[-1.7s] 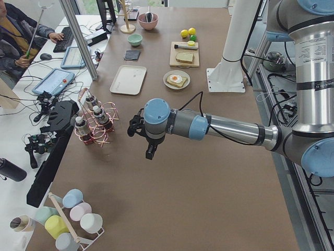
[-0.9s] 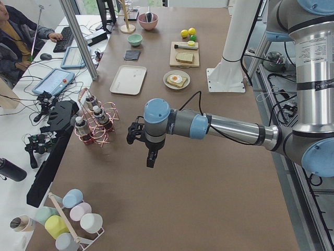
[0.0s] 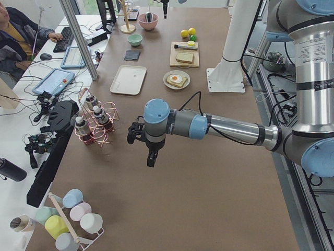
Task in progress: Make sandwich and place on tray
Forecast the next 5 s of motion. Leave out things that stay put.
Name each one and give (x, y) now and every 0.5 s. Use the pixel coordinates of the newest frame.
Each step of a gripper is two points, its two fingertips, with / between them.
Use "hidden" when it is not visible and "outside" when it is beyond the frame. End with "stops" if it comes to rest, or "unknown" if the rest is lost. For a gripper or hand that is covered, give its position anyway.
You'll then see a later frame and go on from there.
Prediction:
plain bread slice: (185, 58) (185, 58) (185, 58) (185, 58) (185, 58) (185, 58) (184, 59) (183, 60) (179, 65) (175, 71) (173, 76)
robot's left gripper: (152, 165)/(157, 147) (151, 164)/(155, 147) (151, 162)/(155, 144) (151, 158)/(154, 141) (151, 156)/(154, 138) stops
robot's right gripper: (165, 19)/(165, 15) (169, 34)/(169, 31) (176, 46)/(176, 43) (179, 51)/(180, 49) (182, 54)/(183, 51) (183, 55)/(183, 53) (183, 55)/(183, 54) (181, 55)/(181, 55) (176, 60)/(176, 60) (172, 68)/(172, 67) (172, 70)/(173, 70)

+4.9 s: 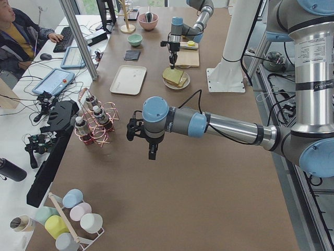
robot's left gripper: (153, 156)/(155, 138) (153, 156)/(155, 138) (153, 156)/(155, 138) (149, 141)/(151, 124) (148, 114)/(152, 100) (156, 97)/(160, 85) (166, 91)/(170, 82) (169, 92)/(172, 85) (169, 92)/(171, 88) (170, 91)/(172, 88) (172, 89)/(172, 89)
robot's right gripper: (172, 70)/(172, 70) (174, 72)/(174, 72) (175, 72)/(175, 72) (170, 66)/(174, 64) (166, 53)/(170, 52) (166, 40)/(169, 38) (168, 27)/(170, 26) (171, 23)/(172, 21) (172, 21)/(173, 19) stops

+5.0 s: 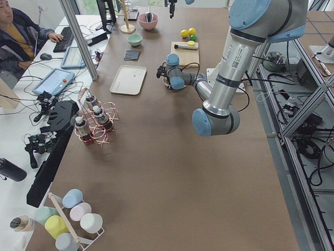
round white plate: (176, 79) (166, 77) (157, 74) (139, 73) (131, 74) (128, 77) stops
robot's left gripper: (172, 89)/(172, 88) (168, 85)/(169, 84) (157, 82)/(157, 82) (136, 81)/(136, 81) (128, 84)/(128, 83) (127, 86)/(127, 85) (126, 87)/(127, 81) (128, 86)/(129, 75) (137, 90)/(139, 79) (142, 106)/(147, 94) (137, 143)/(146, 129)
robot's right gripper: (171, 19)/(172, 17) (171, 18)/(172, 17) (171, 18)/(172, 16) (171, 18)/(172, 16) (172, 16)/(173, 14) (173, 15)/(174, 13) (174, 15)/(175, 14) (174, 17)/(175, 15) (173, 17)/(174, 15) (173, 12)/(173, 9) (173, 6)/(173, 2)

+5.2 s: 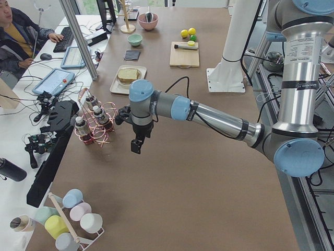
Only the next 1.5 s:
robot's left gripper: (139, 154)/(148, 139) (147, 164)/(156, 147) stops

